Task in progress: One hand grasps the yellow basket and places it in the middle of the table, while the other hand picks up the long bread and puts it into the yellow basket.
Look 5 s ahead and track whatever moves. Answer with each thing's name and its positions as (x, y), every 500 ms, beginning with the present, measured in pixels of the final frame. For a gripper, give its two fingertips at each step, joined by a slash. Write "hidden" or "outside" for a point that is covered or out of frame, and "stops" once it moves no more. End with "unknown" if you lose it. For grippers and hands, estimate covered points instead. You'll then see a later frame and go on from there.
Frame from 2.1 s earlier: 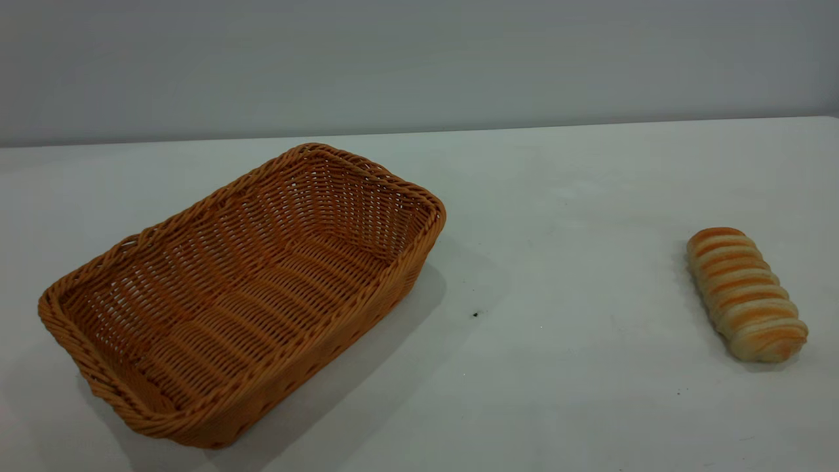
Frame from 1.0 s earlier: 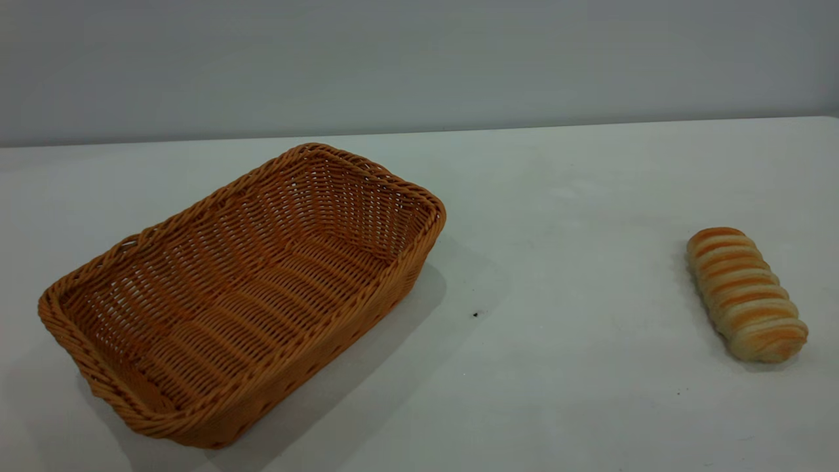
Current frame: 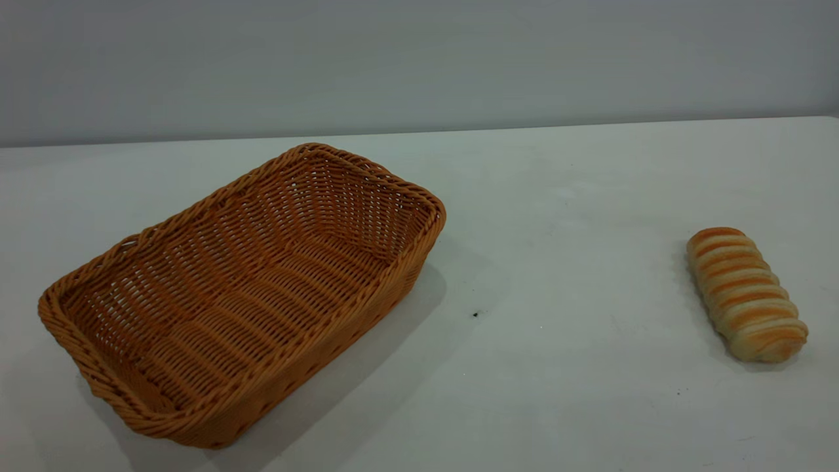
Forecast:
yellow-brown wicker basket: (244, 295) (244, 295) (244, 295) (244, 295) (244, 295) (244, 295) (250, 293) (282, 286) (327, 282) (371, 289) (415, 296)
robot's left gripper: outside outside outside outside/(17, 290) (1, 329)/(81, 304) (29, 387)/(105, 360) (76, 381)/(144, 354) (135, 351)/(149, 345) (139, 300)/(154, 296) (200, 251)/(212, 248) (260, 278)/(271, 275)

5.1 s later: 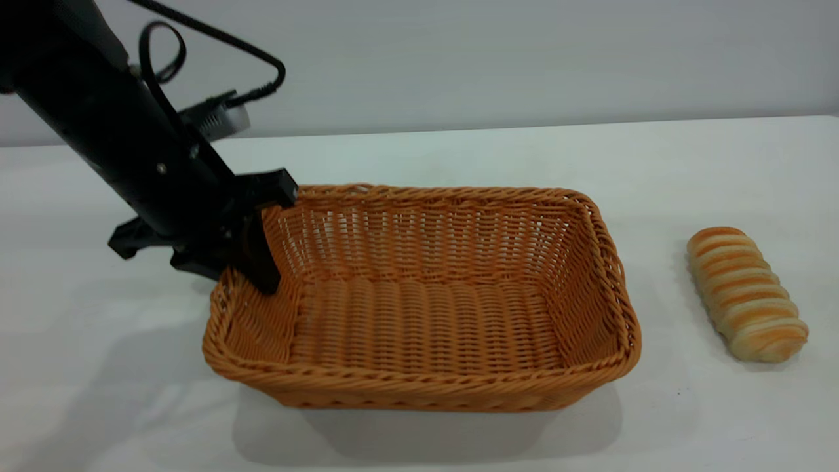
long striped bread: (746, 294) (746, 294) (746, 294) (746, 294) (746, 294) (746, 294) (746, 294) (749, 298) (748, 298) (749, 243) (728, 120)
robot's left gripper: (261, 287)/(271, 285) (256, 303)/(286, 296) (244, 293)/(301, 282) (201, 206)/(251, 213) (124, 80)/(182, 87) (22, 49)/(89, 55) outside outside outside outside outside
robot's right gripper: outside outside outside (818, 154)/outside (753, 231)/(824, 218) (711, 279)/(772, 271) (716, 293)/(774, 283) (717, 323)/(773, 313) (750, 318)/(756, 316) (758, 287)/(761, 286) (760, 121)/(763, 121)

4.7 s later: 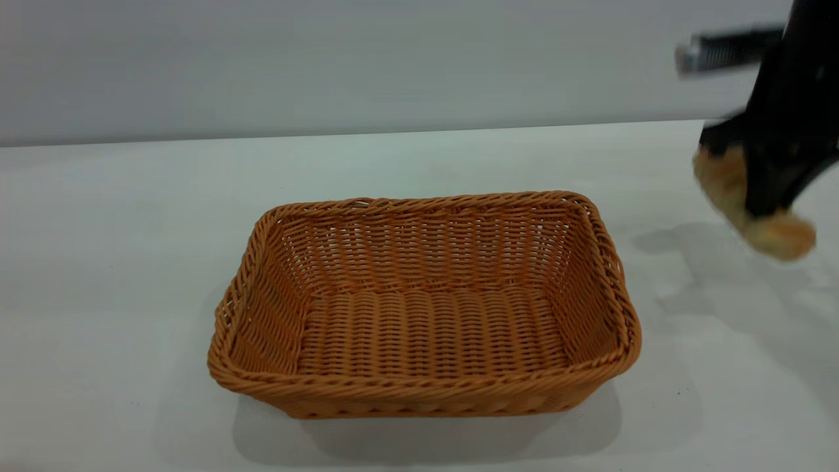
long striped bread: (751, 197) (682, 101) (524, 173) (492, 251) (471, 285) (481, 287) stops
robot's right gripper: (763, 216)/(766, 215) (688, 105)/(692, 104) (534, 192)/(536, 191) (510, 263)/(515, 261) (483, 270)/(525, 252) (490, 193)/(528, 171) (588, 14)/outside outside outside outside outside

